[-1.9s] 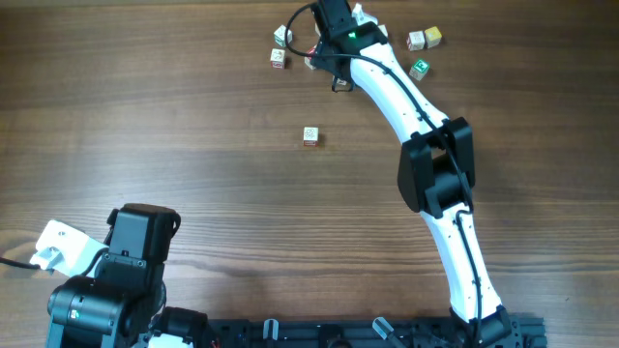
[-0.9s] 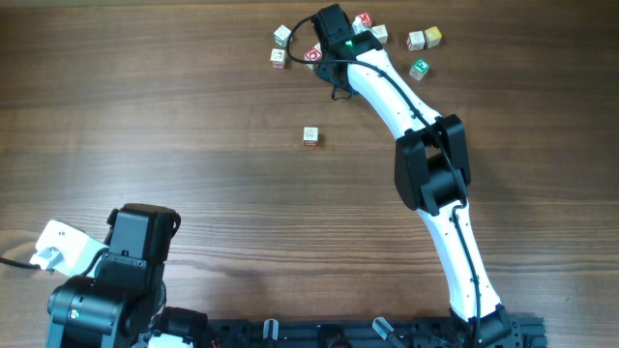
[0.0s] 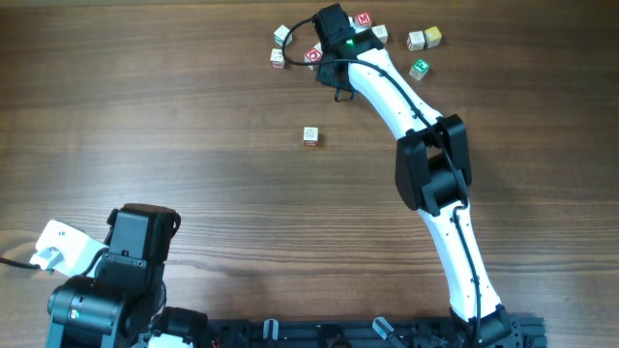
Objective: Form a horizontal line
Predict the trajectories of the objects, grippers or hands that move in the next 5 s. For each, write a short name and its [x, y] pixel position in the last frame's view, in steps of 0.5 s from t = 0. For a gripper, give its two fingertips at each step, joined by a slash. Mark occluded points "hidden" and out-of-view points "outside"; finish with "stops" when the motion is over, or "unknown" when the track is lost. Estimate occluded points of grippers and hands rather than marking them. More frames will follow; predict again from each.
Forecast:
white wooden letter block: hidden [343, 97] [340, 113] [337, 128] [332, 139] stops
robot's right gripper: [335, 76]/[347, 79] [338, 93]/[351, 95] [341, 114]/[354, 115] [332, 123]/[345, 124] [325, 136]/[338, 137] [321, 131]/[334, 132] [320, 131]/[337, 133] [326, 121]/[344, 123] [318, 91]/[340, 95] [356, 40]/[378, 49] [373, 33]/[395, 43]

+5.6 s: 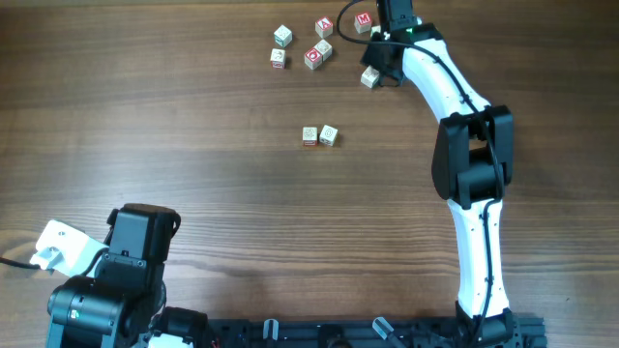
wooden block with yellow face: hidden hidden [378, 39] [374, 65] [363, 112] [357, 131] [351, 136] [347, 137] [347, 136] [350, 136] [356, 134]
robot's right gripper: [371, 57]/[390, 66] [375, 58]/[385, 62] [375, 41]/[386, 46] [379, 57]/[390, 62] [357, 106]/[369, 109] [352, 124]/[364, 127] [347, 127]/[359, 130] [342, 129]/[353, 133] [342, 128]/[354, 131] [346, 126]/[357, 130] [352, 124]/[364, 128]

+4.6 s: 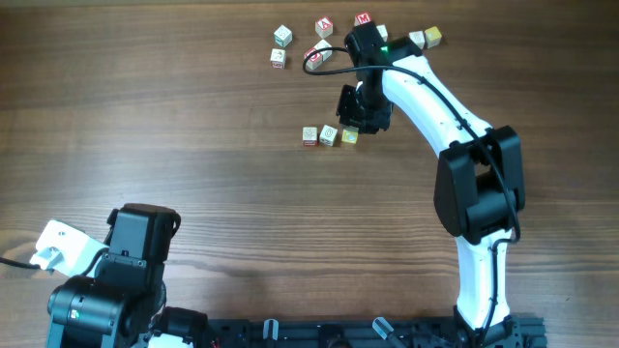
robot's right gripper: [346, 126]/[358, 129] [354, 124]/[366, 127] [355, 130]/[367, 134] [344, 133]/[356, 137] [338, 132]/[349, 136] [344, 125]/[355, 128] [346, 129]/[357, 132] [344, 130]/[357, 133] [341, 128]/[357, 132] [352, 118]/[368, 123] [368, 128]/[374, 130]

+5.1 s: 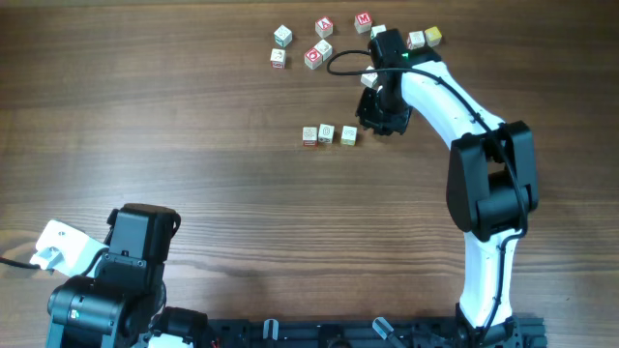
wooden block with yellow face: [348, 135] [346, 135] [345, 134] [343, 134] [340, 133] [339, 133] stops
robot's right gripper: [367, 127]/[373, 130] [359, 138]/[365, 140] [357, 133]/[363, 135] [353, 131]/[359, 133] [350, 132]/[356, 133] [349, 132]/[355, 133] [348, 132]/[354, 133] [348, 134]/[352, 135] [351, 127]/[354, 128] [340, 100]/[344, 101] [317, 106]/[321, 106]

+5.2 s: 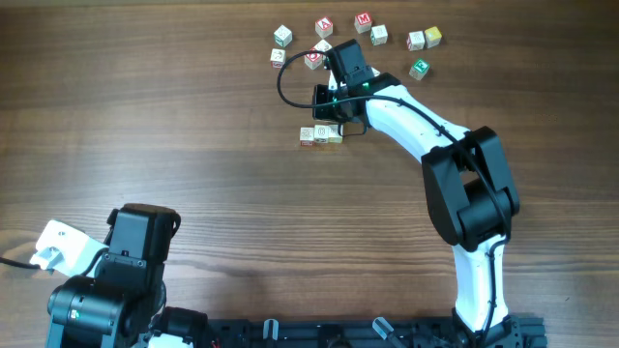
robot's right gripper: [318, 109]/[321, 109] [319, 113]/[320, 114] [321, 117]/[321, 117] [321, 118]/[321, 118] [321, 120]/[321, 120] [321, 120]/[322, 120] [322, 121]/[322, 121] [318, 112]/[319, 112] [322, 104]/[322, 104] [330, 111]/[331, 111] [333, 113]/[333, 113]

